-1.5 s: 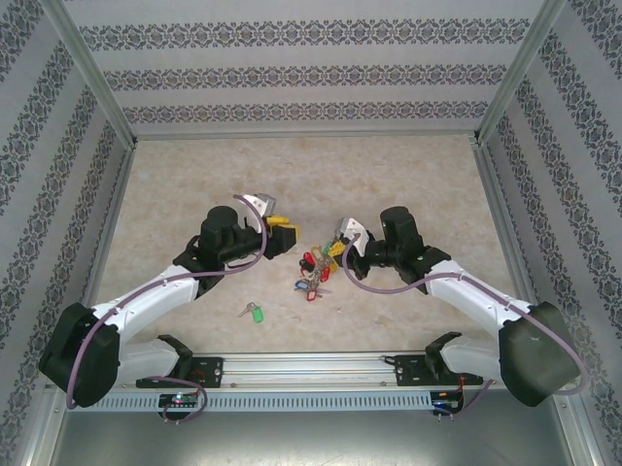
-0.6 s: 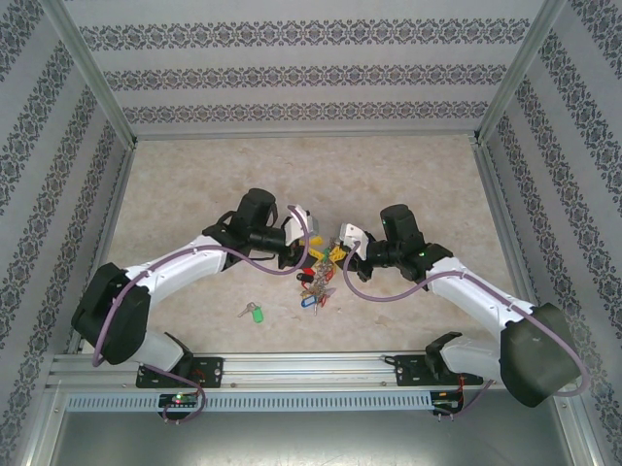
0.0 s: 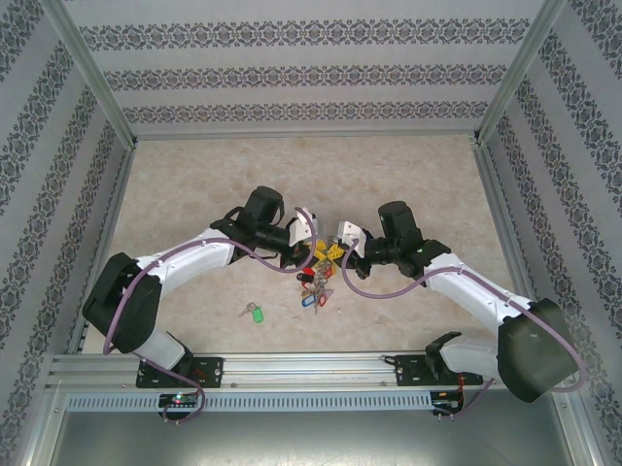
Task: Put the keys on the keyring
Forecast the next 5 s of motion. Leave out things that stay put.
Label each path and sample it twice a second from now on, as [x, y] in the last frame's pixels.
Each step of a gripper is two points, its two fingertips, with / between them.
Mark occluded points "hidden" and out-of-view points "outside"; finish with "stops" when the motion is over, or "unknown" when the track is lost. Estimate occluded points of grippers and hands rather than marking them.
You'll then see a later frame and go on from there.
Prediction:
keyring with bunch of tagged keys: [319, 278] [319, 278] [319, 278] [319, 278] [319, 277] [318, 276] [319, 276] [318, 272] [312, 253] [304, 232] [292, 219]
robot's left gripper: [325, 250]/[325, 258] [325, 254]/[325, 255] [323, 254]/[323, 254] [324, 252]/[324, 252] [323, 251]/[324, 256] [326, 250]/[326, 255] [327, 252]/[327, 254] [323, 251]/[323, 251] [315, 231]/[315, 231] [301, 206]/[301, 206] [284, 196]/[284, 196]
robot's right gripper: [328, 256]/[328, 256] [327, 256]/[327, 256] [327, 253]/[328, 250] [327, 254]/[328, 250] [328, 253]/[328, 252] [328, 252]/[328, 251] [328, 251]/[328, 251] [332, 252]/[334, 243] [328, 263]/[331, 254] [296, 298]/[297, 289] [259, 304]/[259, 294]

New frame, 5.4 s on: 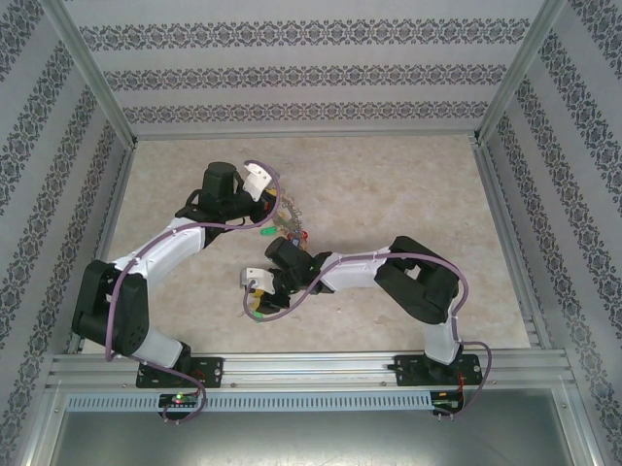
keyring with bunch of tagged keys: [288, 219] [288, 219] [289, 223] [289, 230] [290, 239] [293, 250] [297, 260] [302, 270] stops
key with green tag: [253, 312] [254, 312] [272, 306] [301, 297] [332, 283] [351, 270] [352, 261] [354, 251] [351, 249] stops
robot's left gripper: [280, 196]/[280, 196] [281, 196]/[281, 196] [280, 196]/[280, 196] [282, 204]/[282, 204] [285, 213]/[285, 213] [292, 234]/[292, 234] [299, 247]/[299, 247] [303, 252]/[303, 252] stops
robot's right gripper: [255, 308]/[255, 297] [259, 308]/[258, 299] [260, 307]/[260, 305] [291, 296]/[291, 295] [341, 273]/[342, 273] [358, 269]/[358, 269] [358, 255]/[358, 255] [353, 244]/[354, 244] [349, 240]/[352, 240] stops

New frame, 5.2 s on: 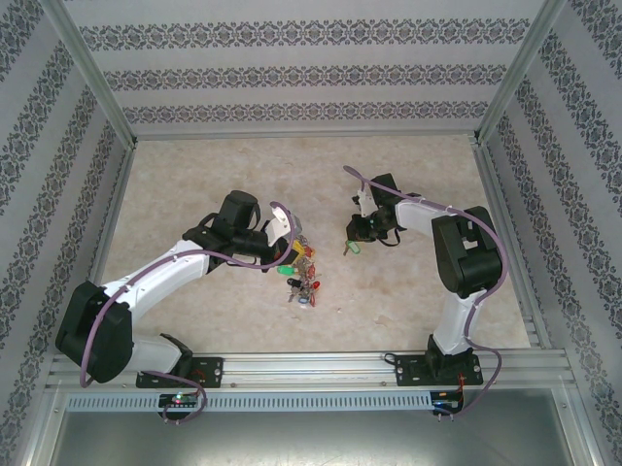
key with green tag: [351, 248] [350, 248] [351, 244] [349, 244] [344, 249] [344, 252] [344, 256] [342, 261] [336, 266] [328, 262] [323, 256]
robot's left gripper: [304, 253]/[304, 253] [304, 252]/[304, 252] [305, 253]/[305, 253] [311, 258]/[311, 258] [316, 258]/[316, 258] stops
robot's right gripper: [349, 237]/[351, 237] [349, 238]/[351, 238] [353, 234]/[354, 234] [351, 234]/[351, 233] [346, 242]/[346, 242] [345, 247]/[346, 246] [345, 249]/[345, 248] [345, 255]/[345, 254] [336, 263]/[337, 262] [332, 251]/[333, 251] [322, 252]/[322, 251]

